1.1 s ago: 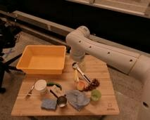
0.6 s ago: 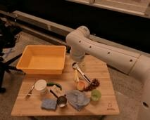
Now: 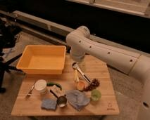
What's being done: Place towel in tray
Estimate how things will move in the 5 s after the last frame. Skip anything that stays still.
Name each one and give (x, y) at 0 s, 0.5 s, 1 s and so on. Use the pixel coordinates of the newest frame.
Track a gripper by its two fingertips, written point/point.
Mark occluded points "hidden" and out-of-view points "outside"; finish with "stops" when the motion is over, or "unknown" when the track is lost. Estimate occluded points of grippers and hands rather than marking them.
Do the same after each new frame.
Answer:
grey-blue towel: (78, 99) (78, 99) (78, 99) (78, 99) (78, 99) (78, 99) (78, 99) (78, 99) (78, 99) (77, 99) (76, 95)
robot's right gripper: (82, 70)/(69, 60) (82, 70)/(69, 60) (82, 70)/(69, 60) (82, 71)/(70, 60) (87, 81)/(74, 70) (89, 94)/(75, 82) (84, 100)/(69, 88) (83, 103)/(69, 92) (82, 104)/(69, 94) (79, 102)/(73, 98) (76, 97)/(75, 96)

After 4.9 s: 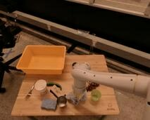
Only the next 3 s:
grey-blue towel: (76, 97) (72, 87) (60, 74) (51, 67) (49, 61) (47, 57) (47, 58)
robot's right gripper: (76, 98)/(75, 97) (73, 88)/(72, 87) (61, 76)/(59, 75) (53, 69)/(51, 68) (51, 63)/(49, 62) (53, 60)/(44, 56) (53, 60)/(41, 55)

